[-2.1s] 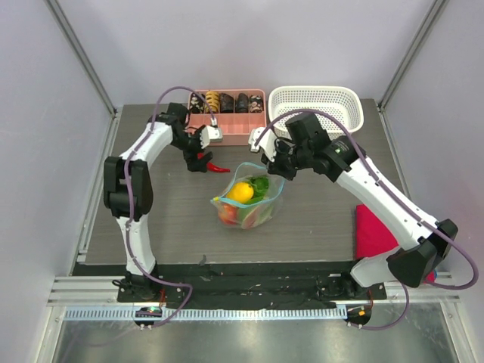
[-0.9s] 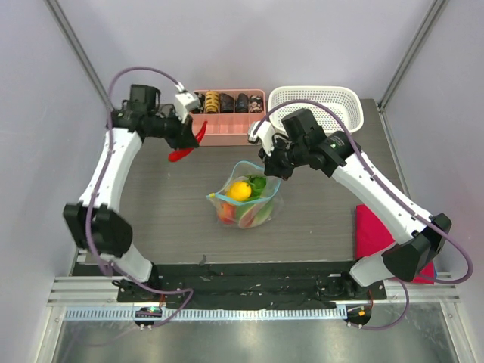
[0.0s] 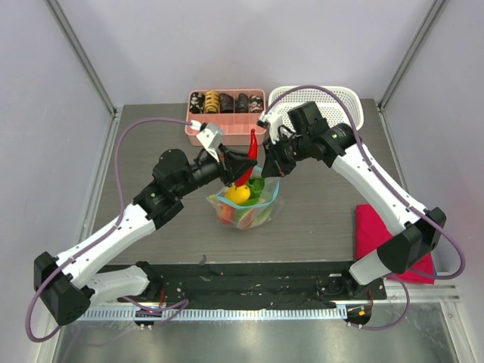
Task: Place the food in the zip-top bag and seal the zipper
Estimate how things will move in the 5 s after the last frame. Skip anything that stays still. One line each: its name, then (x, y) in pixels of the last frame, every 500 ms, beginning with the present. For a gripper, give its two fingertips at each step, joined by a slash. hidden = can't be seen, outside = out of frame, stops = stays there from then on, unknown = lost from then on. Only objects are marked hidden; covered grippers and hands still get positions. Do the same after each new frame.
red chili pepper: (248, 162) (242, 178) (233, 211) (235, 212) (237, 211) (234, 207) stops
clear zip-top bag with blue zipper: (248, 198) (248, 197) (249, 195) (249, 196) (250, 196) (249, 195) (239, 198) (236, 201) (235, 205) stops
yellow mango: (237, 194) (239, 193) (239, 191) (240, 194) (240, 193) (238, 190) (229, 193) (226, 196) (225, 199) (226, 199) (228, 197)
red apple: (227, 213) (227, 213) (228, 213) (228, 214) (228, 215) (227, 215) (218, 219) stops
green leafy cabbage: (258, 195) (259, 194) (258, 193) (258, 193) (258, 193) (258, 193) (250, 197) (248, 200) (247, 204) stops
left gripper: (256, 160)/(253, 165) (246, 178)/(245, 185) (228, 177)/(240, 202) (212, 183)/(220, 207) (210, 189)/(215, 212) (219, 189)/(224, 206) (222, 192)/(223, 198) stops
right gripper: (278, 175)/(282, 175) (279, 172)/(283, 171) (279, 171)/(283, 170) (280, 169)/(284, 169) (281, 169)/(284, 169) (278, 168)/(284, 169) (263, 167)/(281, 172) (245, 177)/(257, 182) (226, 190)/(228, 193) (221, 190)/(222, 193) (224, 185)/(225, 189)

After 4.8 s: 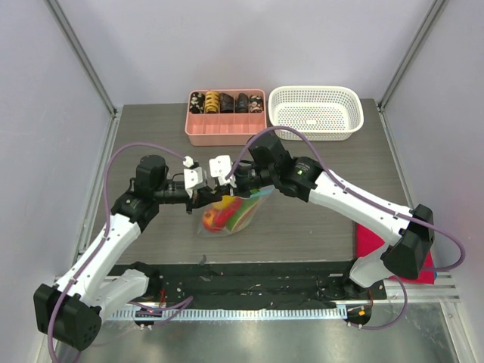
red chili pepper: (229, 209) (236, 203) (240, 199) (240, 200) (239, 201) (238, 201) (238, 202) stops
yellow mango: (226, 199) (232, 194) (236, 190) (236, 191) (236, 191) (235, 192) stops
watermelon slice: (243, 214) (248, 210) (251, 208) (250, 209) (249, 210) (248, 211) (248, 213) (247, 214) (246, 215) stops
left gripper: (222, 196)/(222, 199) (217, 194)/(218, 198) (215, 192)/(215, 197) (217, 190)/(217, 195) (219, 188)/(219, 193) (221, 186)/(221, 191) (223, 184)/(223, 189) (225, 182)/(225, 187) (227, 180)/(227, 186) (229, 178)/(229, 184) (230, 179)/(230, 183)
right gripper: (219, 190)/(219, 193) (232, 179)/(234, 183) (242, 172)/(244, 175) (241, 173)/(243, 176) (239, 174)/(241, 177) (238, 175)/(240, 178) (237, 176)/(238, 179) (236, 177)/(237, 180) (235, 178)/(236, 182) stops

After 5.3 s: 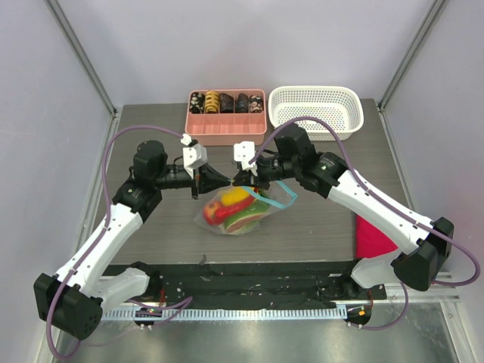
red apple: (214, 213) (215, 213) (215, 213) (215, 214) (215, 215) (215, 217) (215, 218) (212, 218) (206, 218) (209, 222) (210, 225)
left gripper: (231, 180)/(231, 183) (224, 177)/(224, 180) (225, 178)/(226, 185) (229, 180)/(231, 194) (230, 182)/(232, 193) (232, 185)/(233, 193) (233, 187)/(233, 192) (233, 188)/(233, 191) stops

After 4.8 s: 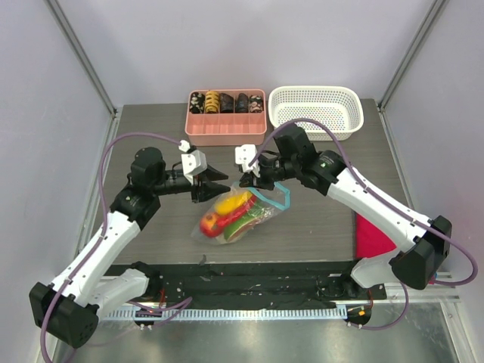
red apple: (211, 225) (209, 225) (208, 224) (207, 222) (207, 222) (207, 222) (203, 219) (203, 218) (206, 214) stops

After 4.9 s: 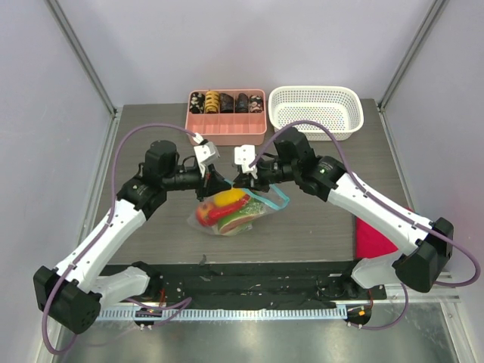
red chili pepper: (229, 209) (229, 205) (228, 202) (236, 200) (243, 201) (240, 203) (237, 204) (232, 205) (225, 204) (224, 205) (229, 205)
clear zip-top bag with blue zipper: (236, 208) (231, 206) (228, 204) (234, 203) (238, 202) (240, 202) (241, 204) (233, 205) (225, 202) (225, 205) (228, 206)
yellow mango: (228, 197) (224, 195) (223, 192) (232, 190) (236, 190) (235, 192) (234, 194) (228, 195) (220, 193) (219, 195) (225, 195)
red apple: (207, 214) (203, 217) (202, 218) (209, 216) (215, 215) (216, 211) (217, 209) (212, 213) (205, 213) (203, 214) (210, 215)
watermelon slice: (238, 219) (236, 216) (236, 214) (243, 213) (248, 213) (247, 214) (245, 216) (240, 216) (235, 213) (233, 216) (239, 216)
green leafy cabbage: (244, 213) (240, 208) (239, 206) (245, 205) (247, 206) (248, 206) (249, 206) (245, 204) (239, 198) (239, 201) (245, 201)
left gripper: (231, 185)/(231, 188) (229, 181)/(228, 184) (226, 180)/(226, 183) (223, 177)/(223, 180) (216, 164)/(225, 188) (222, 163)/(229, 193) (231, 174)/(233, 193) (230, 185)/(230, 191) (224, 185)/(224, 188) (223, 186)/(223, 189) (228, 188)/(227, 191)
right gripper: (234, 184)/(234, 187) (237, 179)/(238, 183) (244, 177)/(246, 180) (258, 178)/(260, 181) (263, 177)/(265, 180) (255, 181)/(257, 185) (248, 186)/(249, 189) (250, 188)/(252, 191) (263, 181)/(264, 184) (273, 181)/(289, 189) (255, 189)/(275, 199)

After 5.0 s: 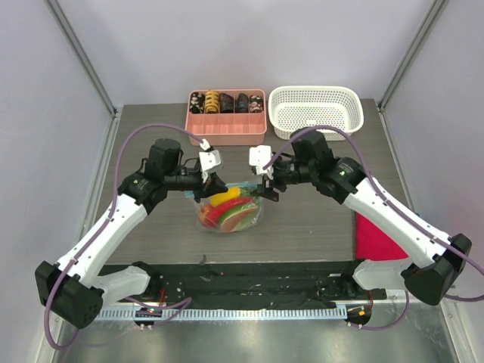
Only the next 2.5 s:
red chili pepper: (229, 206) (231, 198) (228, 178) (241, 204) (245, 214) (245, 214)
clear zip-top bag with blue zipper: (228, 206) (231, 199) (229, 174) (246, 194) (252, 203) (252, 203)
yellow mango: (225, 196) (228, 188) (229, 164) (244, 192) (249, 202) (250, 202)
red apple: (209, 216) (216, 212) (216, 179) (222, 187) (225, 192) (225, 192)
watermelon slice: (239, 217) (245, 207) (240, 182) (253, 193) (257, 198) (257, 198)
green leafy cabbage: (244, 202) (248, 196) (244, 174) (249, 178) (252, 182) (253, 182)
left gripper: (228, 188)/(227, 191) (230, 178)/(229, 181) (233, 167)/(232, 170) (218, 171)/(226, 193) (197, 163)/(202, 194) (183, 154)/(182, 189)
right gripper: (256, 191)/(277, 200) (247, 177)/(253, 182) (244, 169)/(247, 174) (254, 209)/(271, 213) (281, 194)/(296, 205) (301, 171)/(312, 186)

